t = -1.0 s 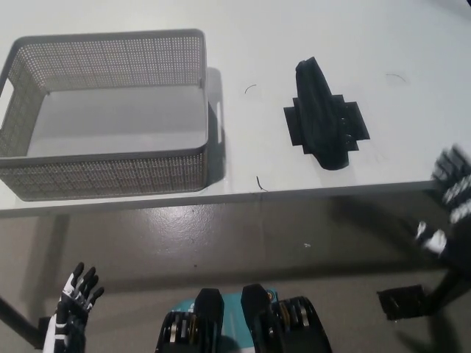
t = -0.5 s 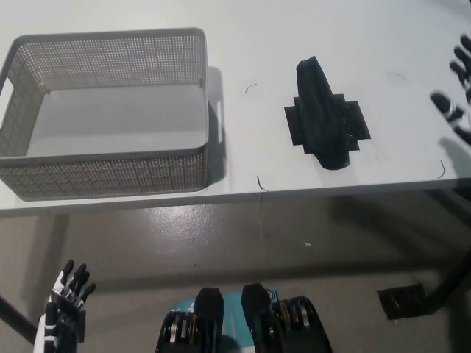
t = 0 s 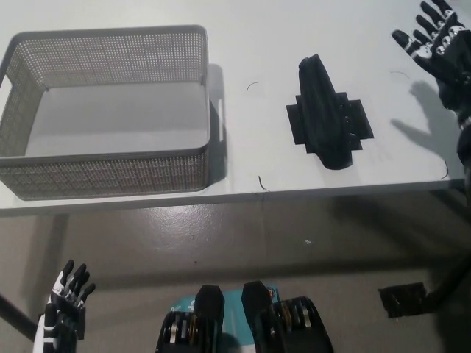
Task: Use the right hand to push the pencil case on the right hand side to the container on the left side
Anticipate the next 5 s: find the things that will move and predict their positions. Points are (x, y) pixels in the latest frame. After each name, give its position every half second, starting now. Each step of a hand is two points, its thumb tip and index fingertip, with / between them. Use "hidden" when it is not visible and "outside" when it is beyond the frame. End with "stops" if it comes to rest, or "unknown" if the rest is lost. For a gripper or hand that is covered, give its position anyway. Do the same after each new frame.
black pencil case: (324, 115) (324, 115) (324, 115) (324, 115) (318, 116) (288, 120) (248, 127) (226, 131) (223, 133) (229, 132) (229, 132)
left robot hand: (51, 305)/(71, 261) (51, 305)/(71, 260) (50, 306)/(70, 261) (48, 305)/(71, 256) (43, 305)/(68, 253) (41, 304)/(68, 250) (39, 300)/(65, 245) (34, 296)/(60, 240) stops
right robot hand: (394, 34)/(434, 0) (364, 21)/(392, 3) (341, 54)/(366, 44) (333, 81)/(354, 71) (316, 95)/(336, 82) (281, 99)/(301, 85) (239, 102)/(259, 89) (216, 104)/(233, 95) (209, 107)/(230, 101) (243, 74)/(263, 63) (326, 53)/(350, 23)

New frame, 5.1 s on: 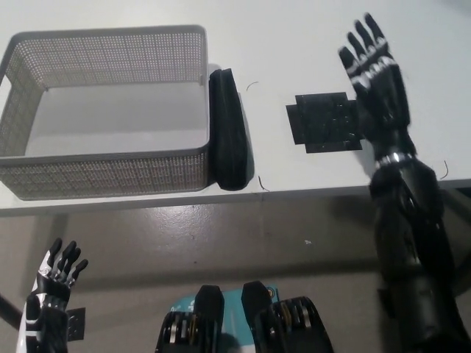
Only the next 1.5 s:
left robot hand: (32, 296)/(59, 240) (33, 289)/(60, 232) (29, 273)/(54, 213) (28, 268)/(54, 208)
right robot hand: (342, 49)/(367, 15) (408, 168)/(445, 115) (400, 252)/(440, 170) (382, 253)/(419, 171)

